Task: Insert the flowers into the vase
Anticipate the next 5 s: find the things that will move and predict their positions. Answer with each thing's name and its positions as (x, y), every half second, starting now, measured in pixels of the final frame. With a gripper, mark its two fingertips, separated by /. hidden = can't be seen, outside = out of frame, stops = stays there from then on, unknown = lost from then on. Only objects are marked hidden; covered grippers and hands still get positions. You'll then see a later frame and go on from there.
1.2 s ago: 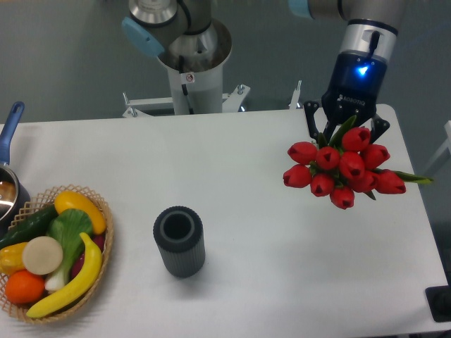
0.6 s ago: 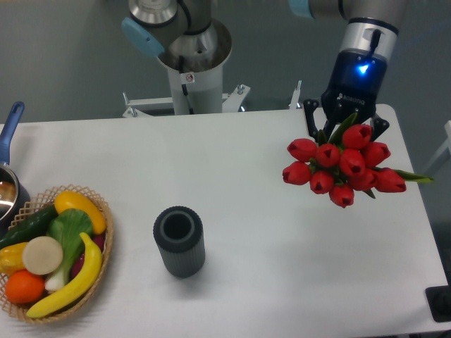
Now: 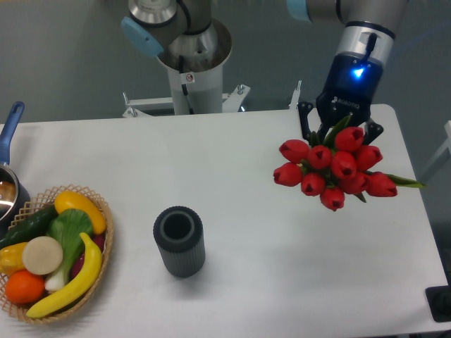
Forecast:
red tulip bouquet: (335, 165) (280, 168) (244, 152) (208, 137) (194, 140) (187, 148) (182, 160) (181, 175) (181, 190) (182, 203) (182, 209)
gripper: (331, 175)/(312, 169) (285, 187)/(267, 178) (235, 188)/(221, 177) (199, 174)/(186, 161) (185, 180)/(174, 167) (180, 185)/(169, 172) (181, 195)/(171, 182) (177, 208)/(167, 194) (175, 214)/(166, 201) (179, 225)/(170, 212) (180, 233)/(172, 220)

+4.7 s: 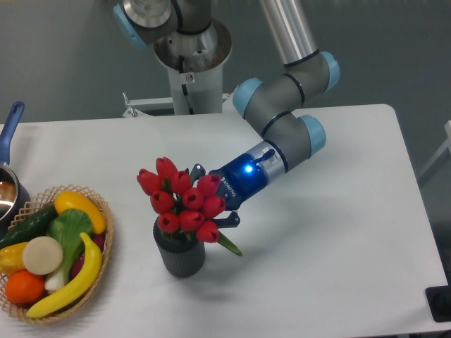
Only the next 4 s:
red tulip bouquet: (183, 208) (181, 210) (180, 213) (179, 218) (178, 224) stops
gripper: (180, 228)/(172, 216) (179, 232)/(170, 220) (183, 236)/(168, 215) (185, 238)/(167, 212) (187, 239)/(165, 209) (206, 232)/(178, 198) (229, 202)/(197, 174) (329, 153)/(286, 140) (355, 119)/(312, 108)

